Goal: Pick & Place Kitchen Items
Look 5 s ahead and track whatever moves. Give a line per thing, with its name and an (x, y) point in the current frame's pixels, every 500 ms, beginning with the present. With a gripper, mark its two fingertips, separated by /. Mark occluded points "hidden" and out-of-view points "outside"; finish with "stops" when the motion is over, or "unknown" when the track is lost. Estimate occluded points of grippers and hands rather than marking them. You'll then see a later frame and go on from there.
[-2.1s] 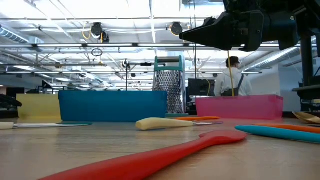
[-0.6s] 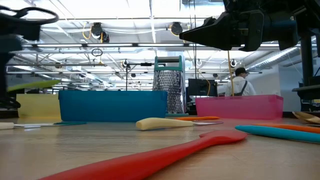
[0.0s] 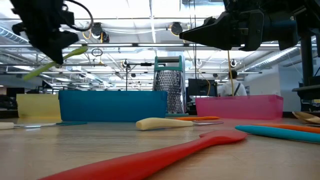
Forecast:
green plastic spoon: (56, 62) (68, 73) (74, 84) hidden hidden hidden hidden hidden hidden hidden hidden
robot's left gripper: (55, 62)/(57, 62) (67, 71)/(69, 73) (79, 83)/(81, 84) (71, 97)/(73, 98) (69, 101)/(71, 103) (72, 102)/(75, 104) (74, 89)/(78, 92) (87, 54)/(91, 53) (93, 47)/(95, 46) (105, 57)/(106, 58) (106, 57)/(108, 57)
robot's right gripper: (185, 37)/(183, 37) (185, 37)/(183, 37) (185, 37)/(183, 37) (185, 36)/(183, 39) (185, 36)/(183, 39) (185, 36)/(183, 39) (185, 38)/(183, 40) (186, 43)/(184, 47) (192, 46)/(190, 51) (203, 58)/(201, 63) (245, 61)/(244, 68)

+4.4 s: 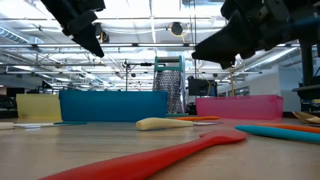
wooden spoon: (313, 119) (313, 119) (313, 119) (313, 119) (313, 119) (310, 120) (258, 74) (209, 34) (198, 34) (193, 34) (190, 32)
robot's left gripper: (103, 56)/(105, 57) (106, 57)/(108, 57) (106, 57)/(108, 57) (106, 57)/(108, 57) (108, 55)/(110, 56) (109, 55)/(111, 56) (114, 51)/(116, 51) (138, 30)/(139, 28) (166, 34)/(166, 31) (181, 35)/(182, 31) (184, 31)/(185, 27)
robot's right gripper: (197, 49)/(195, 55) (232, 58)/(231, 64) outside outside outside outside (243, 59)/(243, 59) (201, 16)/(201, 16) (193, 17)/(193, 18) (190, 12)/(190, 12) (187, 12)/(187, 12)

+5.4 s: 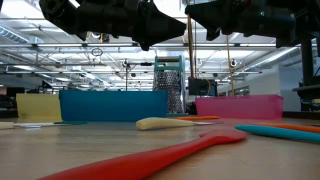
wooden spoon: (190, 33) (190, 33) (190, 35) (185, 35) (174, 28) (132, 26) (89, 59) hidden hidden hidden hidden
robot's left gripper: (184, 30)/(185, 26) (188, 21)/(190, 16) (194, 37)/(196, 33) (195, 38)/(195, 37) (187, 38)/(187, 37) (137, 23)/(137, 23) (84, 65)/(86, 65) (67, 89)/(68, 90) (58, 103)/(60, 105) (59, 102)/(64, 107) (74, 84)/(78, 86)
robot's right gripper: (187, 12)/(187, 13) (187, 13)/(187, 13) (187, 15)/(187, 15) (187, 19)/(187, 19) (187, 29)/(186, 33) (187, 40)/(187, 43) stops

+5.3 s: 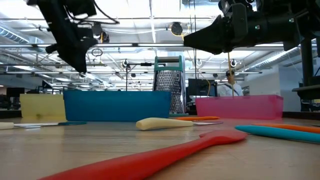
long cream-handled knife: (20, 125) (20, 125) (20, 125) (20, 125) (22, 126) (25, 126) (46, 125) (93, 123) stops
robot's left gripper: (82, 72)/(86, 72) (86, 68)/(88, 66) (38, 91)/(37, 89) outside outside (14, 135)/(8, 137) (42, 129)/(41, 130) (123, 83)/(123, 83) (72, 102)/(68, 103) (58, 117)/(53, 119) (60, 113)/(56, 113)
robot's right gripper: (187, 40)/(187, 43) (187, 40)/(187, 43) (187, 40)/(187, 43) (185, 38)/(186, 41) (183, 43)/(185, 45) (183, 43)/(185, 46) (183, 45)/(185, 49) stops

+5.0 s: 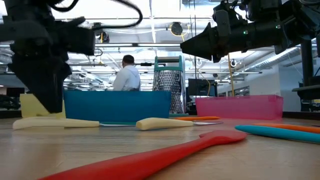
long cream-handled knife: (91, 123) (92, 123) (94, 123) (113, 101) (137, 73) (134, 81) hidden hidden hidden hidden hidden
robot's left gripper: (60, 113)/(56, 113) (59, 115)/(54, 114) (53, 130)/(49, 131) (86, 109)/(85, 109) (103, 74)/(101, 75) (107, 83)/(106, 85) (83, 108)/(82, 110) (99, 109)/(98, 111) (105, 105)/(103, 110) (127, 74)/(126, 77) (130, 67)/(132, 66)

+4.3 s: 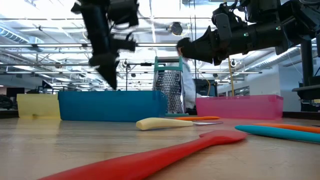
short cream-handled knife: (178, 123) (178, 123) (178, 123) (178, 123) (178, 123) (178, 123) (178, 123) (181, 123) (182, 114) (174, 92) (163, 68)
robot's left gripper: (117, 86)/(116, 89) (131, 67)/(133, 67) (133, 62)/(136, 61) (132, 68)/(134, 67) (132, 68)/(133, 69) (133, 68)/(133, 69) (133, 68)/(133, 69) (133, 68)/(133, 69) (132, 68)/(133, 69) (151, 55)/(155, 48) (153, 46)/(158, 40)
robot's right gripper: (184, 50)/(186, 54) (184, 51)/(186, 55) (186, 58)/(188, 61) (198, 57)/(192, 61) (176, 62)/(169, 66) (181, 106)/(173, 107) (183, 117)/(176, 117) (185, 122)/(181, 121) (184, 116)/(182, 116) (182, 85)/(179, 84) (163, 67)/(162, 66)

